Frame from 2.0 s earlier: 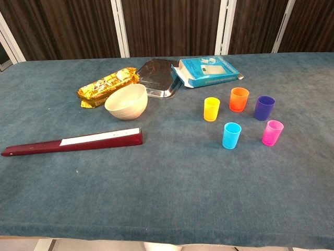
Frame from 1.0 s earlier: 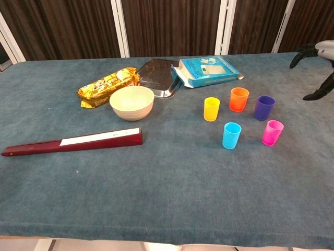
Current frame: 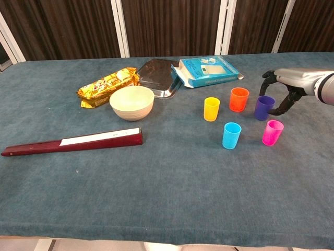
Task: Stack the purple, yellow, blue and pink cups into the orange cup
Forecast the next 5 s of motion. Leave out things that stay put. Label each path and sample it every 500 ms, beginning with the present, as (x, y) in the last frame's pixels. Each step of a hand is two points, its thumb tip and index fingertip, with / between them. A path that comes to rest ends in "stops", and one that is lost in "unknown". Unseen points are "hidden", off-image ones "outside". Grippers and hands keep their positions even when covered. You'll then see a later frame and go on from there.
purple cup: (264, 108) (265, 106) (257, 76) (245, 76) (241, 90) (239, 99) (239, 99) hidden (239, 99) stops
yellow cup: (211, 109) (211, 109) (211, 109) (211, 109) (211, 109) (211, 109) (211, 108) (213, 105) (219, 84) (244, 77) (240, 89)
silver robot hand with black fingers: (269, 112)/(261, 96) (267, 110)/(261, 95) (258, 78)/(255, 62) (246, 79)/(243, 63) (239, 88)/(233, 66) (226, 97)/(217, 68) (214, 111)/(204, 92) (215, 109)/(209, 94) (220, 88)/(216, 73) (246, 81)/(242, 66) (243, 92)/(236, 77)

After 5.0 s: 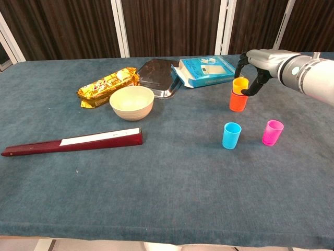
yellow cup: (240, 89) (239, 96) stops
light blue cup: (231, 135) (231, 135) (231, 135) (231, 135) (231, 135) (230, 116) (238, 83) (243, 76) (242, 88) (239, 97) (239, 97)
silver robot hand with black fingers: (243, 92)/(236, 77) (240, 112)/(220, 79) (234, 132)/(215, 107) (232, 140)/(217, 124) (233, 140)/(221, 128) (232, 120)/(223, 110) (238, 86)/(232, 76) (242, 79)/(238, 68) (244, 86)/(237, 68) (259, 100)/(243, 67) (292, 130)/(261, 91)

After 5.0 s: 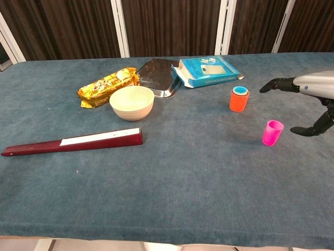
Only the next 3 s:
pink cup: (272, 133) (272, 133) (272, 133) (271, 127) (268, 114) (251, 64) (243, 79)
silver robot hand with black fingers: (292, 130)/(261, 91) (282, 139)/(262, 119) (277, 136)/(263, 124) (275, 132)/(264, 122) (271, 118)/(262, 108) (251, 66)/(248, 55) (243, 82)/(240, 71)

